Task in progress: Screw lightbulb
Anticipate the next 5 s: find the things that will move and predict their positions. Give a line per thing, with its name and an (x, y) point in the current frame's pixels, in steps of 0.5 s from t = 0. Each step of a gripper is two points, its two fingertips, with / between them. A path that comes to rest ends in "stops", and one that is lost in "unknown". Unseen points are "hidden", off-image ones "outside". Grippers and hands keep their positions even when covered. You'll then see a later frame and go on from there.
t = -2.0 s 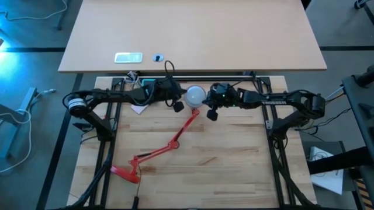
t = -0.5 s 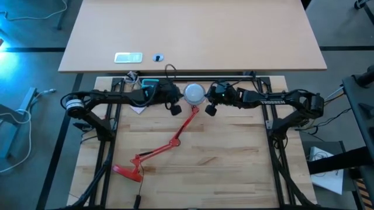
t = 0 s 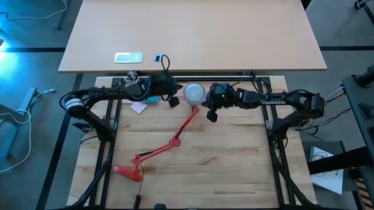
right gripper: (205, 98)/(201, 104) (205, 93)/(202, 98) (205, 92)/(202, 96) (205, 93)/(202, 98) (206, 91)/(203, 95) (204, 93)/(200, 99) (207, 91)/(204, 95) (205, 92)/(202, 96) (208, 91)/(206, 95) (205, 93)/(201, 99) (206, 93)/(202, 98)

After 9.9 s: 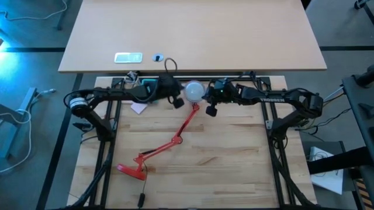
right gripper: (206, 92)/(202, 98) (206, 89)/(204, 94) (207, 90)/(204, 94) (207, 88)/(204, 92) (206, 87)/(204, 91) (206, 89)/(203, 94) (205, 90)/(202, 96) (203, 91)/(201, 98) (200, 92)/(200, 99) (199, 90)/(198, 98) (197, 88)/(196, 97)

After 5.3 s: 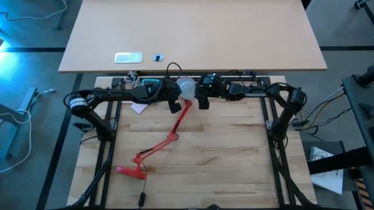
white lightbulb: (188, 90) (188, 92) (188, 93) (189, 90) (189, 86) (196, 83) (223, 90) (241, 98) hidden hidden (236, 93)
left gripper: (181, 88)/(181, 95) (181, 89)/(181, 96) (181, 90)/(182, 97) (182, 90)/(183, 97) (183, 89)/(185, 96) (188, 89)/(188, 93) (176, 98)/(175, 100) (171, 103)/(171, 105) (169, 104)/(168, 105) (166, 103)/(165, 105) (163, 104)/(163, 106)
right gripper: (196, 86)/(195, 97) (196, 86)/(195, 100) (196, 86)/(195, 103) (196, 83)/(192, 99) (196, 80)/(188, 95) (204, 79)/(196, 91) (228, 88)/(224, 97) (243, 97)/(240, 104) (246, 97)/(244, 104) (246, 95)/(244, 102) (243, 98)/(237, 103)

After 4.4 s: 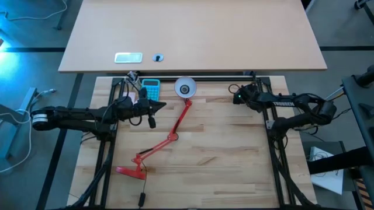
white lightbulb: hidden hidden (234, 95) (228, 101) (226, 107) (226, 110) (226, 110) (226, 110) (226, 112) (229, 117) (235, 122)
red desk lamp: (163, 133) (163, 133) (163, 133) (163, 133) (163, 133) (163, 133) (163, 133) (167, 124) (182, 102) (198, 94) (211, 96)
left gripper: (167, 103)/(166, 105) (164, 104)/(163, 106) (165, 106)/(165, 108) (170, 110)/(171, 113) (174, 113)/(177, 119) (177, 113)/(182, 119) (178, 115)/(183, 119) (185, 108)/(187, 112) (199, 93)/(199, 99) (211, 90)/(210, 97) (218, 88)/(218, 98)
right gripper: (247, 94)/(245, 101) (243, 97)/(238, 103) (240, 100)/(233, 106) (237, 103)/(232, 109) (235, 105)/(232, 110) (236, 107)/(233, 113) (236, 107)/(233, 113) (235, 101)/(230, 107) (233, 90)/(224, 98) (231, 86)/(224, 96) (232, 87)/(225, 98)

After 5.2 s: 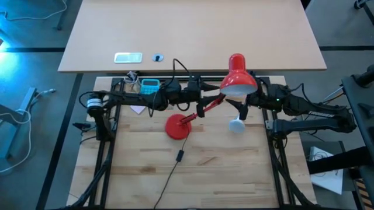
white lightbulb: (237, 124) (243, 126) (247, 127) (246, 127) (241, 126) (234, 122) (230, 118) (228, 114) (227, 114) (229, 117) (232, 121)
red desk lamp: (216, 97) (205, 96) (197, 95) (198, 94) (204, 93) (209, 92) (205, 92) (201, 91) (204, 91) stops
left gripper: (221, 88)/(221, 98) (196, 98)/(197, 107) (174, 108)/(176, 116) (168, 118)/(170, 124) (174, 120)/(174, 125) (177, 119)/(178, 123) (177, 118)/(177, 122) stops
right gripper: (233, 88)/(225, 99) (224, 87)/(217, 98) (218, 86)/(211, 97) (221, 83)/(214, 94) (221, 79)/(216, 91) (226, 75)/(223, 89) (225, 72)/(223, 86) (220, 71)/(218, 86) (225, 71)/(221, 88) (226, 70)/(225, 85) (225, 71)/(226, 80)

